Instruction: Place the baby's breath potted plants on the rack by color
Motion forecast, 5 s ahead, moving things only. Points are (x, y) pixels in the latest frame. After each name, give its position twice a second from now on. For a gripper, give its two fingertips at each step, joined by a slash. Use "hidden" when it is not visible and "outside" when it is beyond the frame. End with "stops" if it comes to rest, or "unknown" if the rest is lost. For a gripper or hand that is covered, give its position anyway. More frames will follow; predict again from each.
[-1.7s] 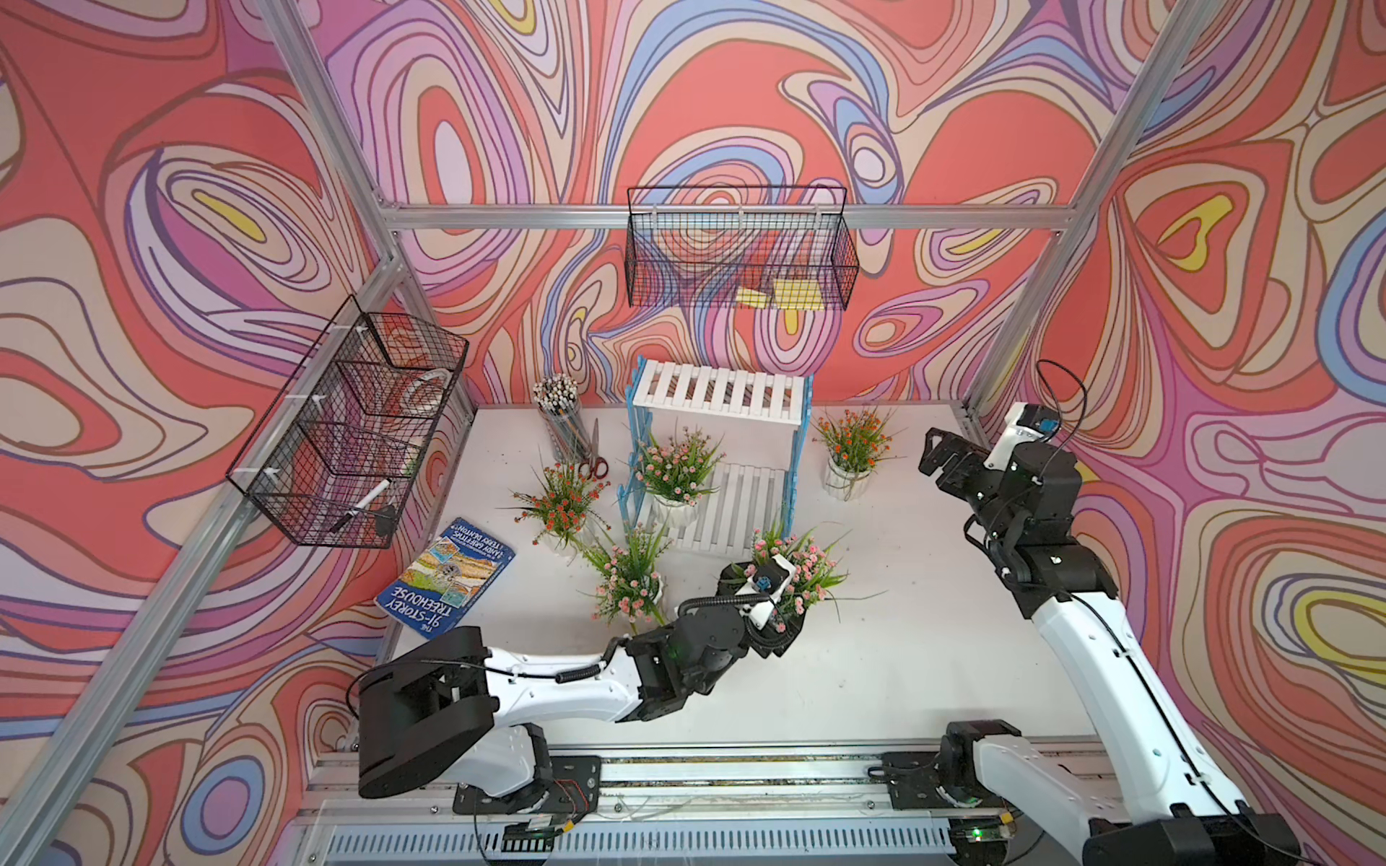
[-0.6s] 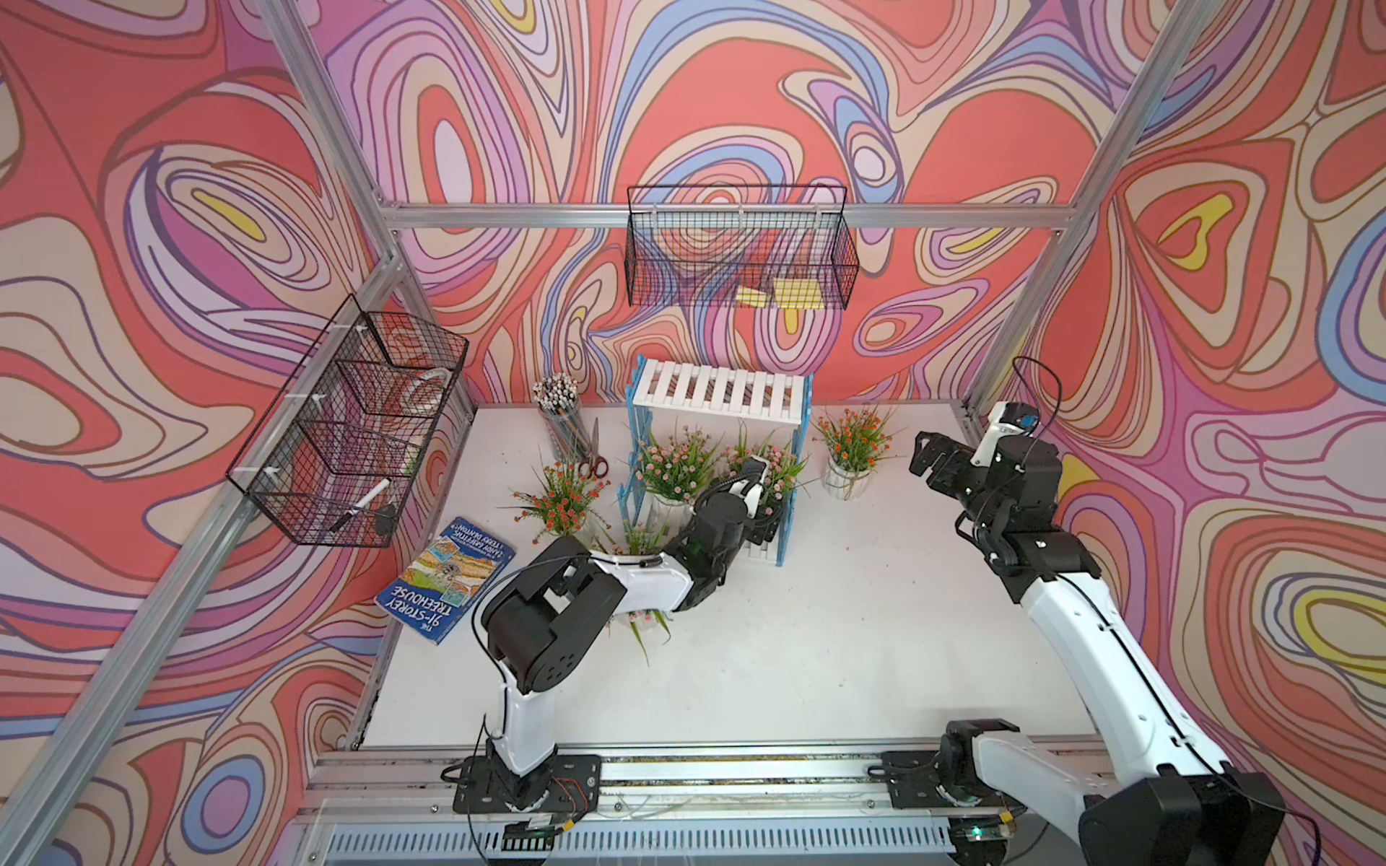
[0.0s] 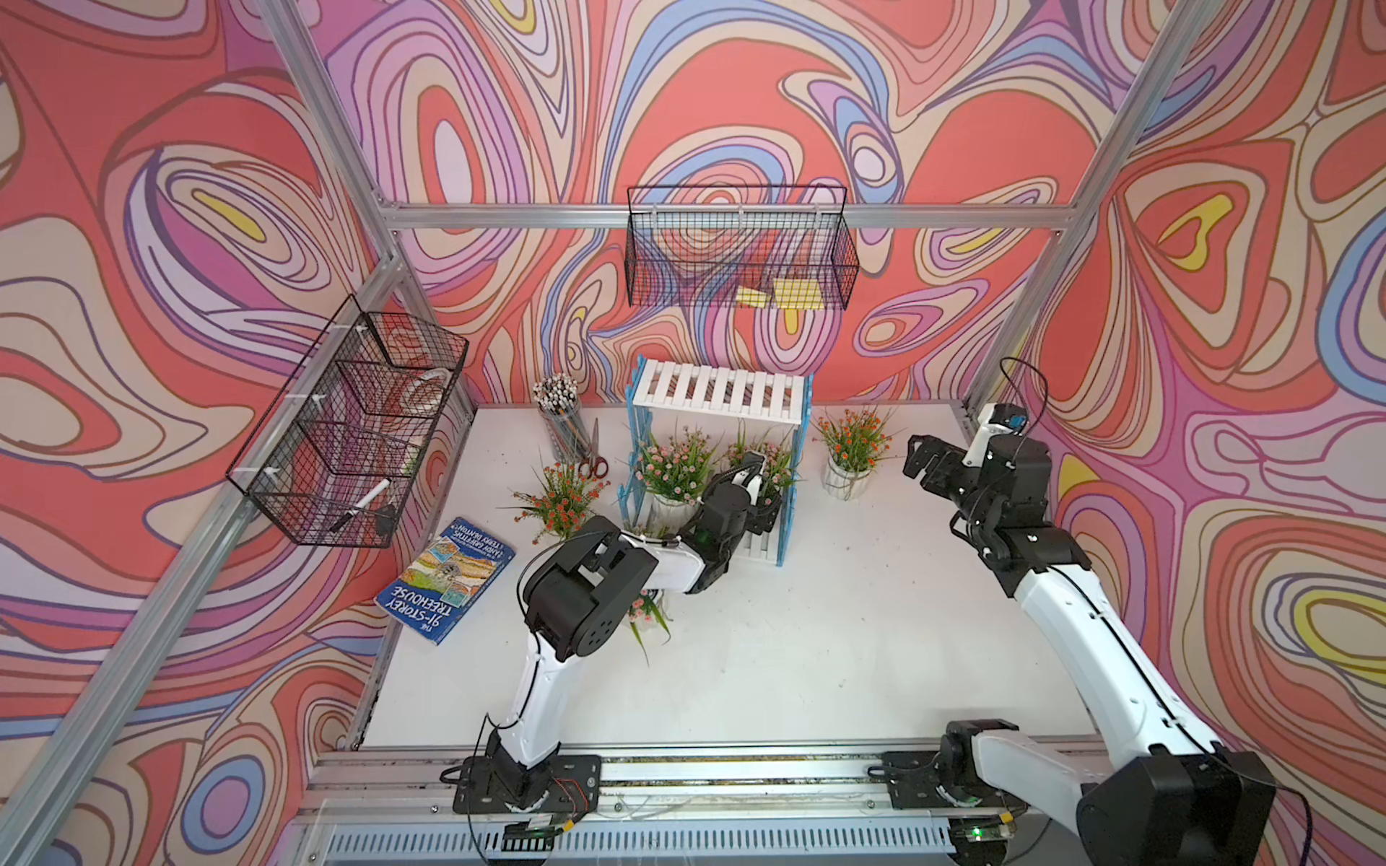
robot's left gripper: (740, 472)/(779, 489) (735, 472)/(782, 487) (734, 473)/(782, 486) (729, 477)/(778, 491) (700, 491)/(753, 504) (656, 642)/(713, 653) (620, 642)/(680, 639) (618, 610)/(676, 597) (616, 602)/(672, 590) (616, 589)/(670, 574) (605, 581)/(659, 563)
robot's right gripper: (913, 439)/(965, 460) (896, 447)/(945, 466) (888, 454)/(935, 471) (883, 458)/(930, 475) (878, 462)/(923, 479) stops

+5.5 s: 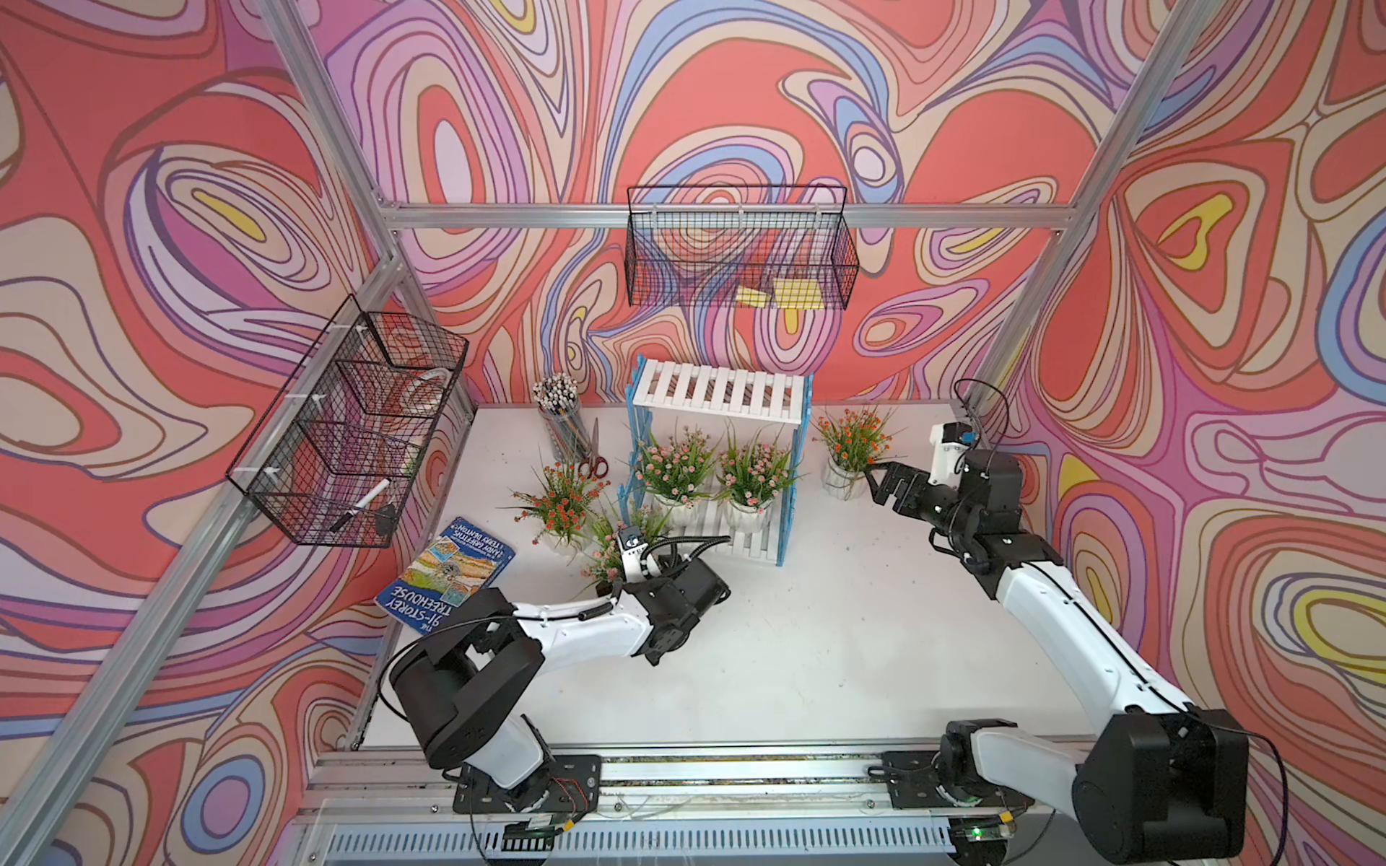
pink baby's breath potted plant: (632, 561) (628, 561) (637, 566) (672, 560) (696, 531) (699, 510) (699, 495) stops
robot's left gripper: (607, 579)/(658, 560) (606, 582)/(649, 563) (621, 589)/(665, 577) (650, 577)/(697, 573) (685, 545)/(731, 547) (693, 527)/(738, 530) (691, 518)/(735, 520) (687, 516)/(730, 517) (683, 514)/(735, 514) (682, 527)/(734, 530) (695, 539)/(748, 548)

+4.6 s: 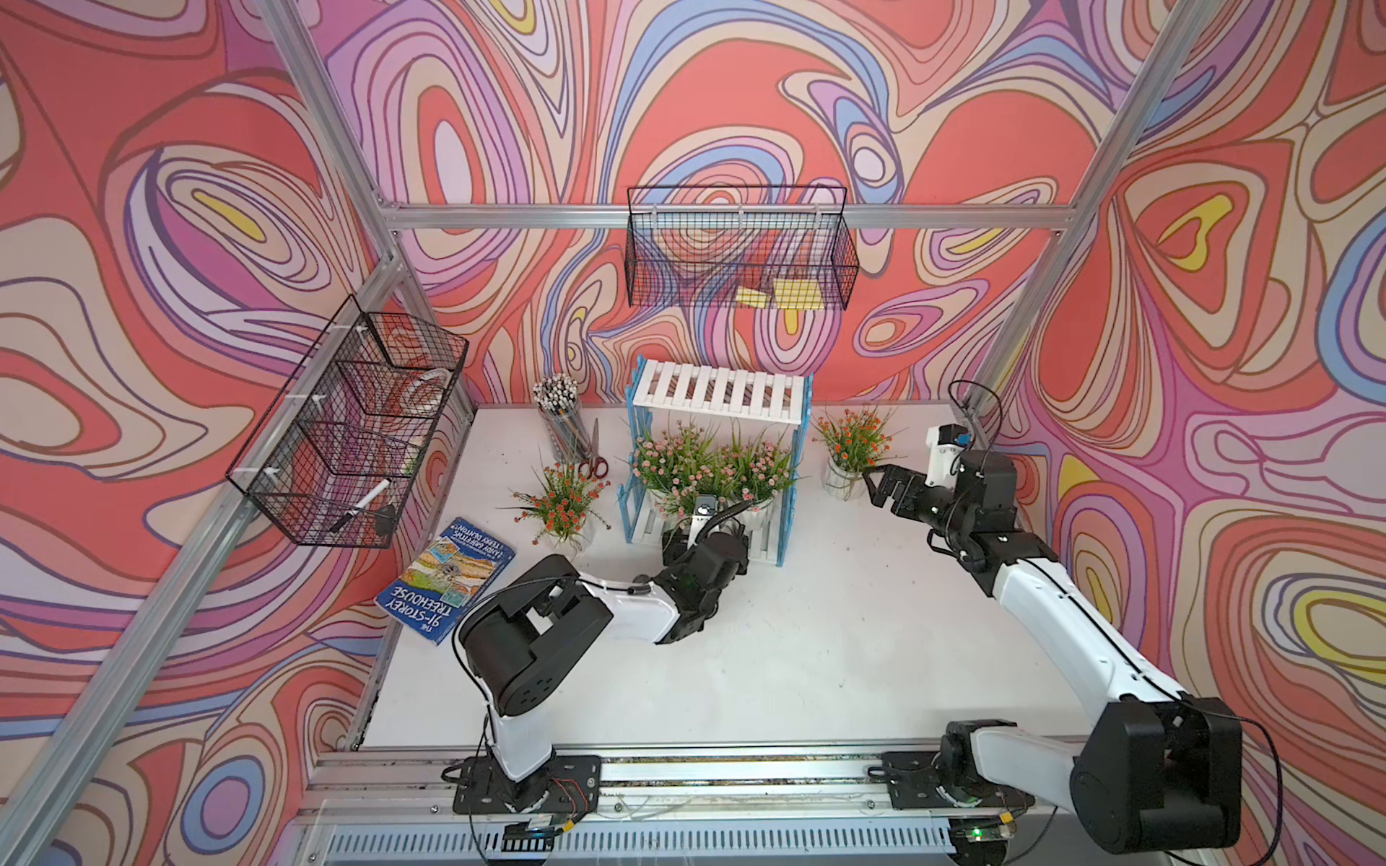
orange baby's breath potted plant: (851, 450) (851, 450) (851, 450) (848, 449) (844, 444) (841, 439) (840, 437) (844, 446) (859, 444) (873, 404) (827, 355)
robot's left gripper: (684, 528)/(736, 531) (703, 546)/(755, 558) (692, 578)/(743, 589) (671, 594)/(723, 605) (665, 590)/(718, 600) stops
robot's right gripper: (865, 471)/(909, 483) (862, 476)/(905, 489) (827, 499)/(872, 509) (819, 467)/(864, 474) (820, 455)/(865, 462) (817, 445)/(861, 451) (819, 438)/(861, 444) (821, 437)/(861, 443) (841, 461)/(885, 467) (858, 429)/(909, 431) (817, 368)/(868, 363)

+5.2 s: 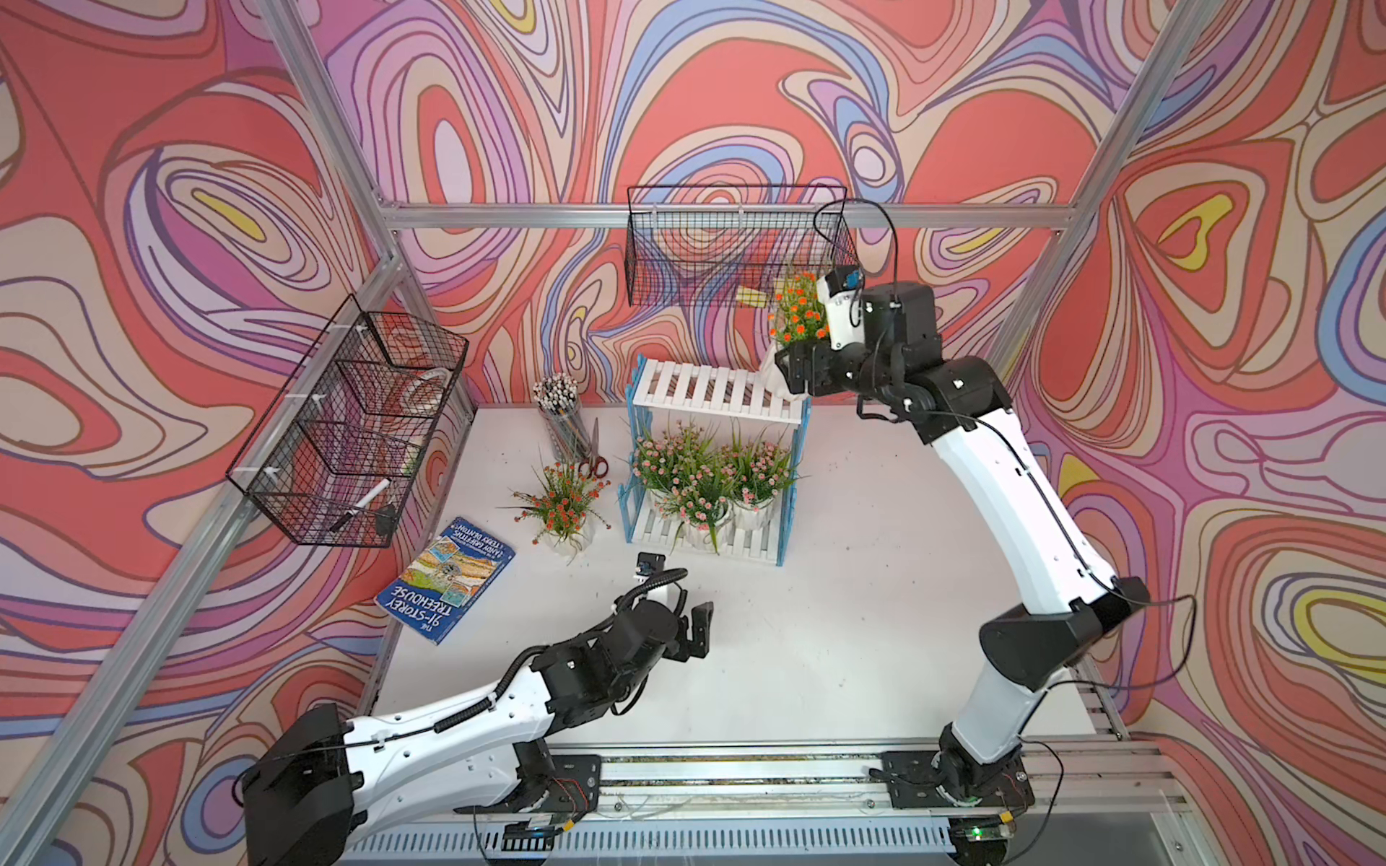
orange baby's breath potted plant: (795, 336) (779, 336) (762, 340) (761, 341) (762, 343) stops
robot's left gripper: (659, 597)/(712, 606) (657, 596)/(710, 605) (656, 596)/(709, 605) (656, 596)/(709, 604) (655, 596)/(708, 604) (654, 598)/(707, 606) (651, 597)/(704, 604) (634, 585)/(691, 591) (570, 623)/(633, 614) (556, 594)/(612, 575) (550, 547)/(603, 527)
robot's right gripper: (781, 357)/(831, 348) (763, 361)/(812, 349) (752, 370)/(798, 357) (746, 368)/(798, 351) (746, 379)/(798, 362) (750, 381)/(802, 363) (754, 388)/(806, 366) (799, 398)/(855, 375) (779, 470)/(826, 454) (770, 485)/(813, 468) (767, 498)/(808, 478)

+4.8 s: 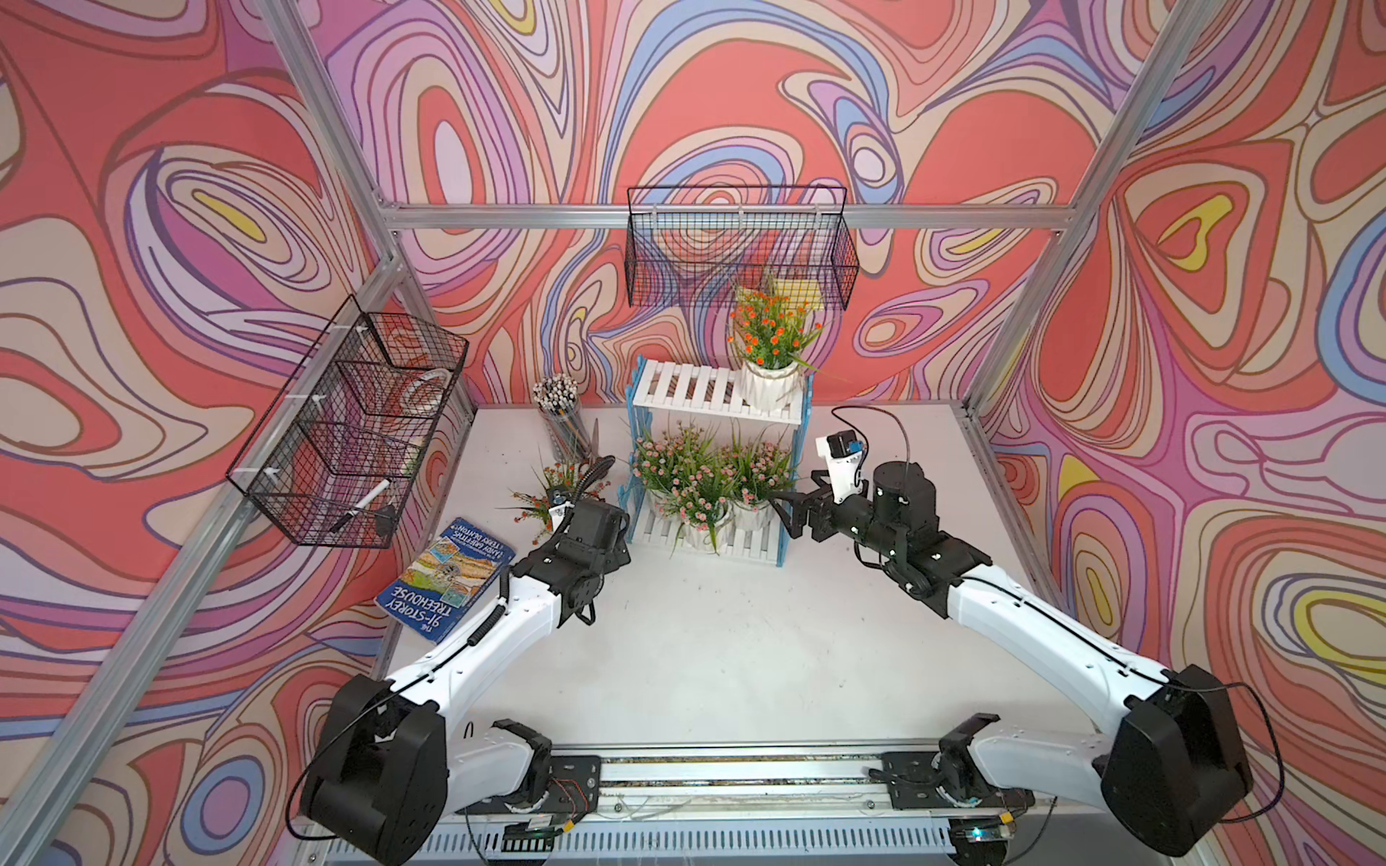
orange baby's breath potted plant: (563, 509) (562, 509) (560, 507) (559, 502) (557, 496) (554, 481) (554, 481) (557, 465) stops
robot's left gripper: (553, 556)/(607, 537) (545, 543)/(597, 525) (546, 542)/(597, 524) (548, 522)/(597, 503) (545, 522)/(590, 504) (551, 524)/(581, 512) (536, 522)/(585, 502) (531, 504)/(578, 485) stops
robot's right gripper: (769, 494)/(810, 475) (760, 512)/(797, 489) (752, 529)/(780, 502) stops

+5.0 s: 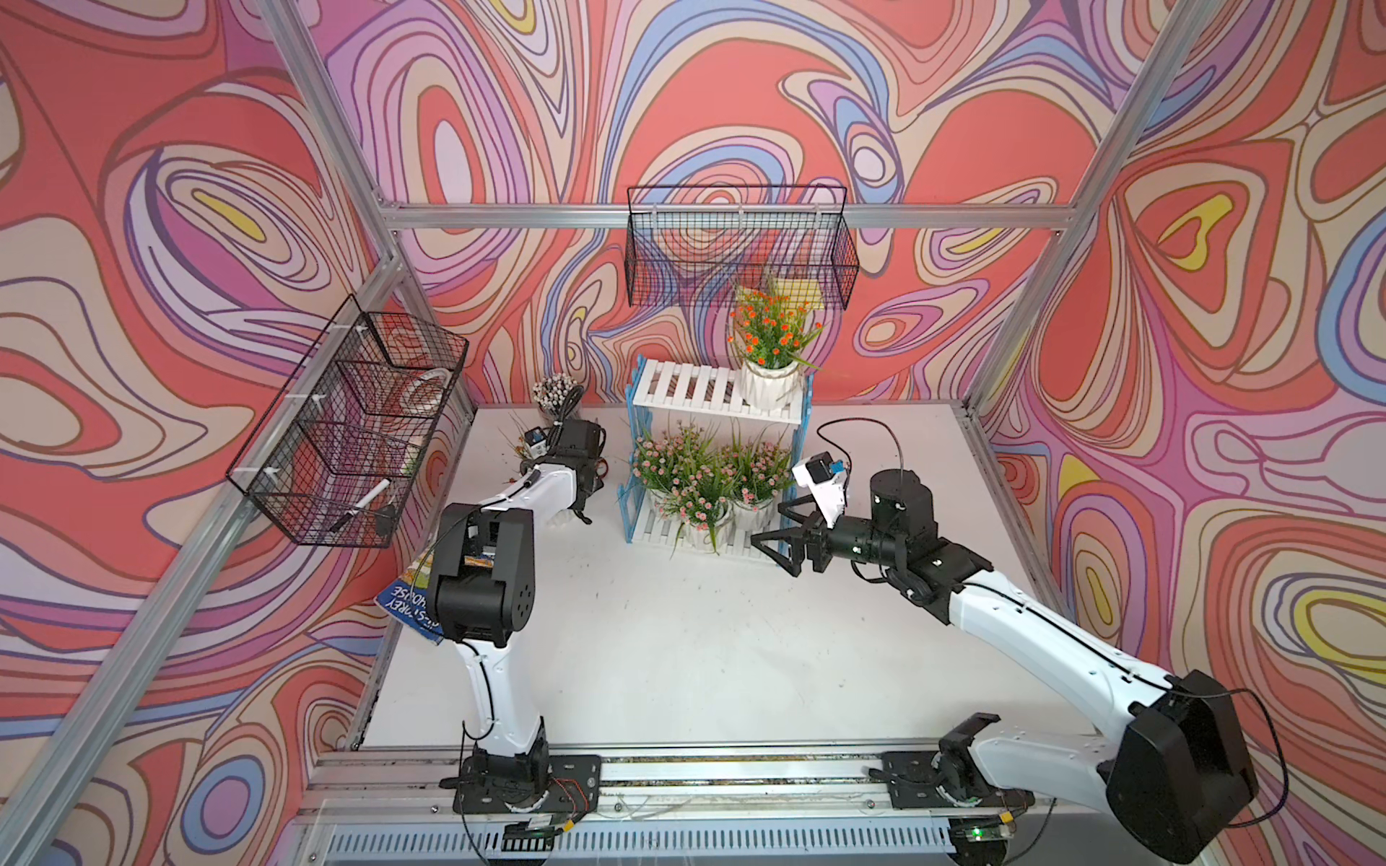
orange baby's breath potted plant: (552, 461) (552, 461) (554, 470) (562, 461) (570, 449) (579, 419) (595, 371) (638, 346) (673, 339) (699, 345) (700, 346)
robot's left gripper: (534, 502)/(575, 480) (539, 496)/(569, 478) (538, 508)/(574, 491) (549, 486)/(589, 471) (553, 482)/(596, 472) (556, 441)/(602, 431) (566, 395)/(615, 388) (614, 366)/(662, 364) (652, 354)/(699, 356) (674, 352)/(720, 365) (669, 351)/(715, 366)
robot's right gripper: (752, 539)/(778, 510) (752, 540)/(777, 510) (750, 541)/(775, 512) (755, 527)/(787, 504) (757, 521)/(793, 501) (758, 520)/(794, 501) (758, 520)/(794, 501) (760, 515)/(796, 495) (766, 512)/(805, 493) stops

